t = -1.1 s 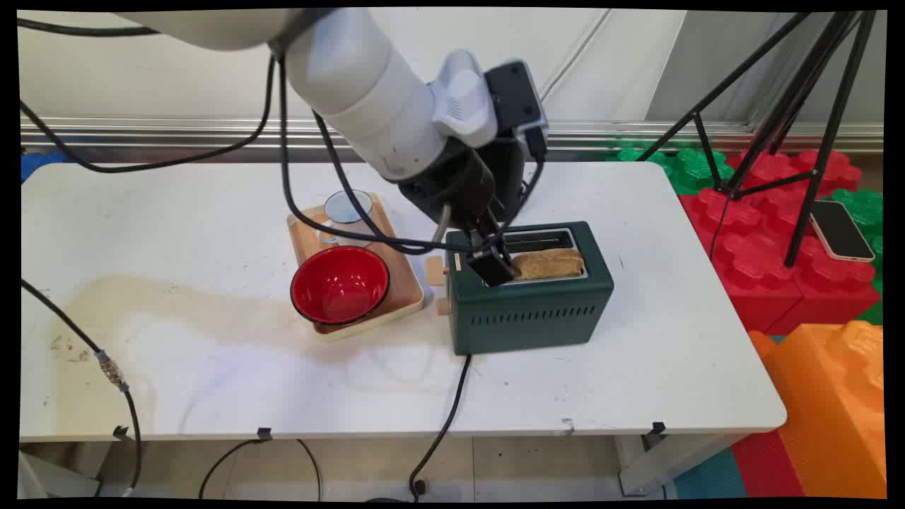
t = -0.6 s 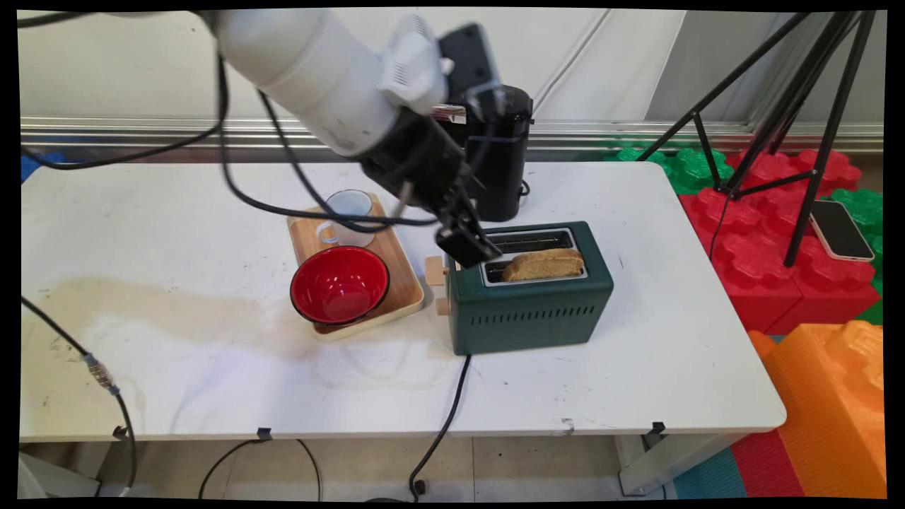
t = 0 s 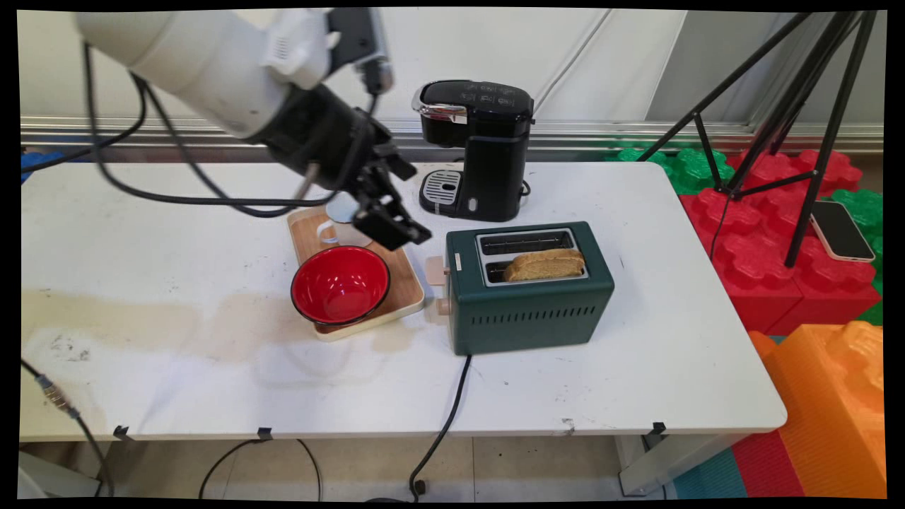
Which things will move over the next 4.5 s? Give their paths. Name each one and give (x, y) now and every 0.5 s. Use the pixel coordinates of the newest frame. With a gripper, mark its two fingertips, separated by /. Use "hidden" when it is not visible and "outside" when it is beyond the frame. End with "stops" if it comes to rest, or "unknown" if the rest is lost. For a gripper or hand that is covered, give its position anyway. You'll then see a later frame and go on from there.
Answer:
black robot gripper: (427, 236)/(413, 173) (389, 235)/(377, 170) (374, 238)/(363, 174) (387, 247)/(376, 184) (404, 258)/(394, 200) (417, 270)/(409, 220) (428, 268)/(424, 244) (436, 267)/(435, 259) (439, 276)/(438, 269) (439, 286)/(437, 279)

